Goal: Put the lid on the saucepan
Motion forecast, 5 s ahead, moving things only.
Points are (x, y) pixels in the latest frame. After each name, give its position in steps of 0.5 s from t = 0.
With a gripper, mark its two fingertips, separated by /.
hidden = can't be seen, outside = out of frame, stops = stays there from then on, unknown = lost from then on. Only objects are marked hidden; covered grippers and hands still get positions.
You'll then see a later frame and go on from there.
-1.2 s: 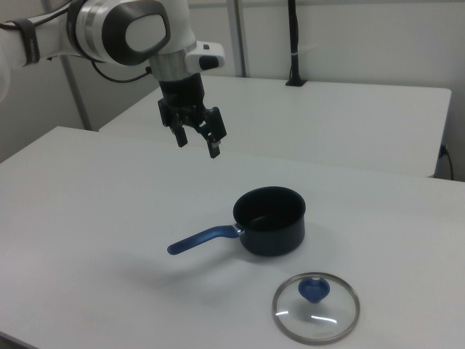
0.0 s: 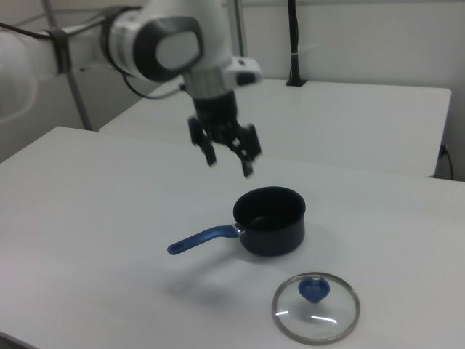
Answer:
glass lid with blue knob: (316, 306) (316, 306) (316, 306) (316, 297) (314, 261) (312, 226) (274, 204) (266, 202) (268, 204) stops
gripper: (245, 172)/(212, 162) (312, 255)/(274, 244) (334, 290)/(292, 281) (337, 301)/(301, 294) (333, 292)/(307, 288) (331, 226)/(306, 225) (283, 195)/(263, 195) (277, 196)/(256, 197) (282, 200)/(260, 201) (286, 184)/(252, 187) (221, 154)/(190, 149)

